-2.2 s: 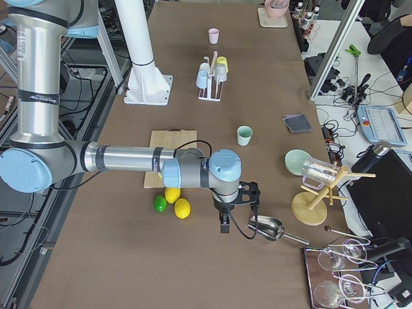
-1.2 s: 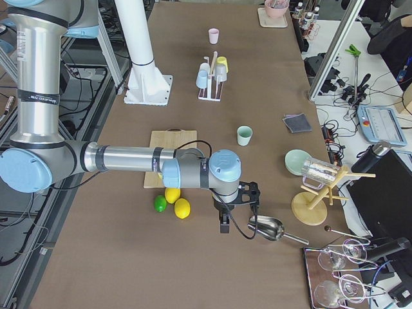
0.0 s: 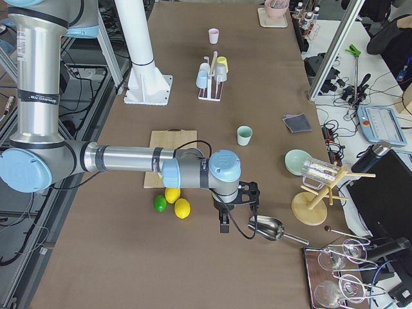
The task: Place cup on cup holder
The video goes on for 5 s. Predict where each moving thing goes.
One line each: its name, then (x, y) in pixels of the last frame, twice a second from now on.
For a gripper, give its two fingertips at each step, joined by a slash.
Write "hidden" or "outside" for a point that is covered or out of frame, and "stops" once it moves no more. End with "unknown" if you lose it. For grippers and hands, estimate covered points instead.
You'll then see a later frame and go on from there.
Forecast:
robot's left gripper: outside outside outside outside outside outside/(232, 2) outside/(239, 5) outside/(235, 7) (235, 6)/(232, 14) (229, 23)/(223, 28) (224, 29)/(217, 34)
robot's right gripper: (225, 205)/(225, 228) (228, 196)/(229, 219) (229, 177)/(233, 197) (236, 152)/(241, 171) (243, 134)/(248, 150) (259, 123)/(264, 138) (269, 121)/(274, 135) (273, 125)/(278, 139) (266, 126)/(271, 139) (259, 126)/(262, 139) (257, 128)/(260, 142)

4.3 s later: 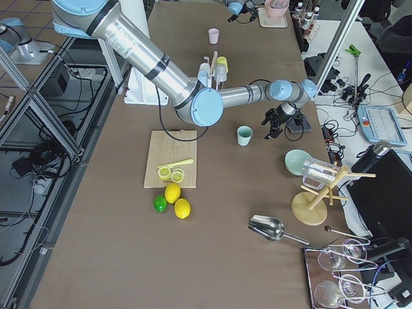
mint green cup: (245, 136) (245, 136) (245, 136) (245, 136) (245, 136) (245, 136) (245, 136) (244, 135) (246, 132) (254, 124) (262, 115)
robot's left gripper: (233, 15)/(228, 21) (226, 27)/(219, 32) (223, 31)/(215, 36) (224, 32)/(216, 36) (223, 34)/(214, 38) (221, 34)/(213, 37) (220, 33)/(212, 36) (219, 32)/(211, 35) (217, 31)/(209, 34) (215, 31)/(208, 34) (213, 30)/(207, 33)
robot's right gripper: (262, 126)/(265, 139) (258, 128)/(261, 141) (256, 127)/(258, 141) (251, 130)/(254, 144) (249, 132)/(251, 145) (248, 132)/(250, 145) (245, 132)/(247, 145) (242, 132)/(244, 144) (241, 134)/(242, 143) (247, 125)/(249, 135) (258, 115)/(261, 124)

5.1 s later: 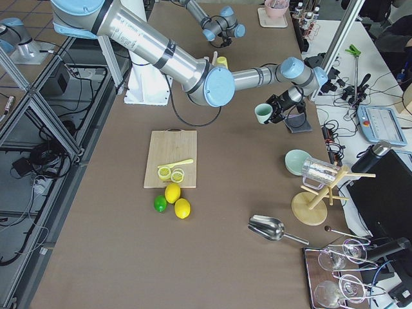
mint green cup: (264, 113) (268, 108) (272, 103) (275, 97) hidden hidden hidden hidden hidden (231, 63) (226, 64)
pink cup: hidden hidden hidden (210, 28) (211, 29) (212, 30) (205, 33) (203, 33) (200, 36) (202, 40) (206, 43)
robot's left gripper: (212, 30)/(206, 33) (206, 27)/(201, 31) (207, 29)/(202, 34) (210, 27)/(205, 30) (216, 25)/(211, 28) (214, 30)/(208, 33) (207, 33)/(200, 36) (205, 34)/(200, 38) (202, 35)/(197, 40) (202, 40)/(197, 45) (210, 45)/(206, 50)
robot's right gripper: (261, 113)/(264, 123) (270, 107)/(274, 117) (276, 105)/(281, 115) (280, 94)/(285, 103) (276, 81)/(283, 90) (265, 72)/(273, 80) (253, 67)/(262, 74) (246, 59)/(256, 66) (237, 56)/(247, 62) (227, 56)/(236, 63) (221, 57)/(231, 63)

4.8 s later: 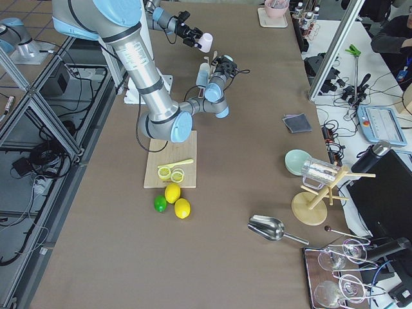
mint green cup: (227, 64) (225, 65) (224, 66) hidden hidden hidden (220, 80) stops
pink cup: (205, 42) (207, 44) (208, 45) (207, 47) (204, 49) (206, 49) (206, 51) (206, 54) (206, 57) (207, 60) (208, 63)
robot's left gripper: (207, 42)/(202, 48) (211, 48)/(207, 54) (211, 49)/(207, 54) (209, 49)/(204, 54) (206, 51)/(202, 56) (208, 50)/(203, 55) (208, 53)/(203, 57) (207, 55)/(203, 60) (207, 57)/(203, 61) (207, 57)/(203, 62) (205, 55)/(199, 60)
robot's right gripper: (223, 57)/(232, 63) (221, 58)/(230, 64) (220, 60)/(229, 66) (220, 61)/(229, 67) (218, 61)/(231, 69) (227, 63)/(241, 71) (256, 76)/(269, 87) (270, 86)/(281, 98) (278, 98)/(286, 110) (273, 104)/(279, 116) (265, 123)/(271, 135)

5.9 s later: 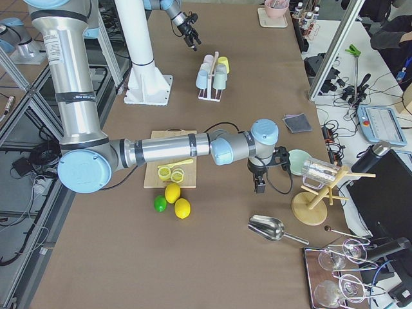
robot's left gripper: (201, 45)/(197, 51) (214, 36)/(212, 43) (227, 13)/(227, 20) outside outside outside outside outside outside outside outside
robot's right gripper: (252, 172)/(256, 191) (235, 193)/(233, 216) (240, 192)/(236, 214) (239, 188)/(234, 210) stops

